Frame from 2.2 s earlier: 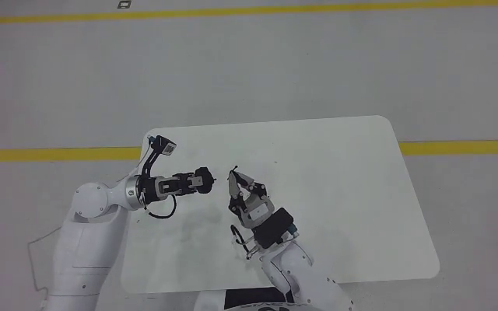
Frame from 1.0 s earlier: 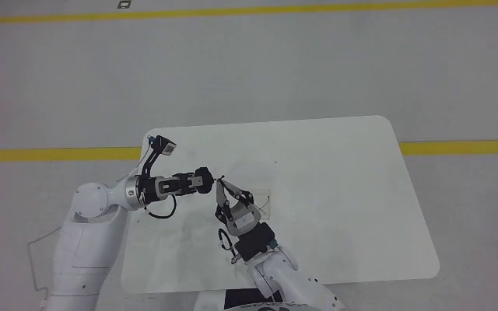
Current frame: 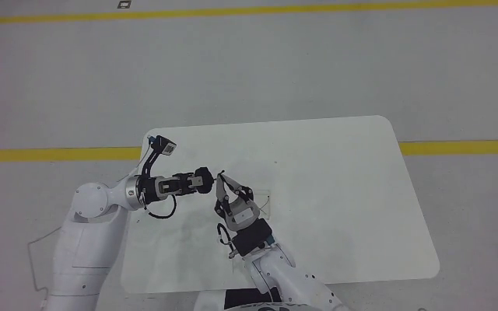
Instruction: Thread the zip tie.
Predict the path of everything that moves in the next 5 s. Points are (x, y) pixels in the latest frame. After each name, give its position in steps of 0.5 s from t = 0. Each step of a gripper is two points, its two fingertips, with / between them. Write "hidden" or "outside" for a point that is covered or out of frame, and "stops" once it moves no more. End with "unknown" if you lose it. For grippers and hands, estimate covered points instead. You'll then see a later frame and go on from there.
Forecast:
robot's right gripper: (218, 175)/(219, 174) (217, 174)/(218, 174) (216, 174)/(217, 174) (216, 175)/(217, 175) (217, 175)/(218, 174) (213, 177)/(213, 177) (218, 174)/(218, 174) (215, 175)/(216, 175) (205, 189)/(246, 166) (206, 200)/(260, 167) (216, 191)/(266, 157)

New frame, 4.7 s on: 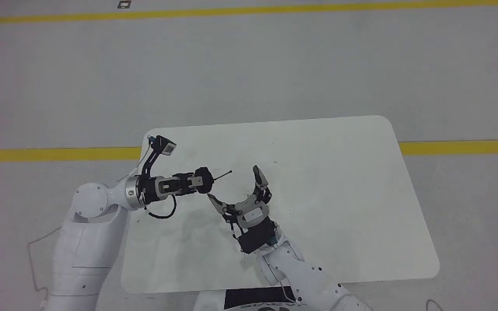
black zip tie: (219, 177) (213, 170) (206, 162) (200, 154) (197, 144) (198, 141) (200, 140) stops
black zip tie: (201, 181) (196, 175) (192, 169) (189, 163) (189, 157) (190, 155) (192, 153) stops
robot's left gripper: (212, 179)/(212, 179) (198, 166)/(197, 166) (197, 167)/(197, 167) (194, 158)/(193, 158) (195, 155)/(194, 155) (198, 151)/(197, 151) (202, 150)/(201, 149) stops
robot's right gripper: (206, 199)/(260, 166) (224, 187)/(271, 152) (212, 186)/(247, 143) (212, 185)/(246, 142) (211, 180)/(246, 138) (209, 178)/(247, 135) (204, 180)/(239, 138) (203, 170)/(223, 146) (201, 166)/(215, 147) (201, 161)/(211, 148) (202, 158)/(208, 150)

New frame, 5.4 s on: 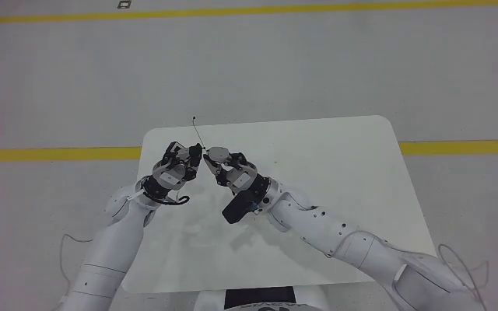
black zip tie: (200, 138) (198, 138) (200, 139) (203, 144) (205, 147) (209, 149) (214, 148) (218, 147) (221, 146) stops
robot's right gripper: (203, 156)/(207, 151) (205, 153)/(207, 151) (207, 151)/(207, 151) (209, 151)/(209, 151) (213, 150)/(214, 150) (219, 149)/(219, 149) (225, 147)/(225, 147) (229, 147)/(229, 146) (233, 145)/(233, 145) (240, 143)/(240, 143) (243, 142)/(244, 142)

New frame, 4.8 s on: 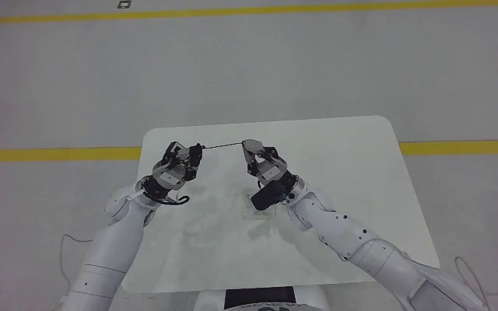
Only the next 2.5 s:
black zip tie: (223, 145) (221, 153) (221, 154) (223, 155) (225, 155) (227, 156)
robot's right gripper: (241, 143)/(242, 142) (248, 142)/(249, 142) (236, 163)/(271, 129) (264, 155)/(305, 116) (302, 142)/(342, 111) (310, 139)/(348, 110)

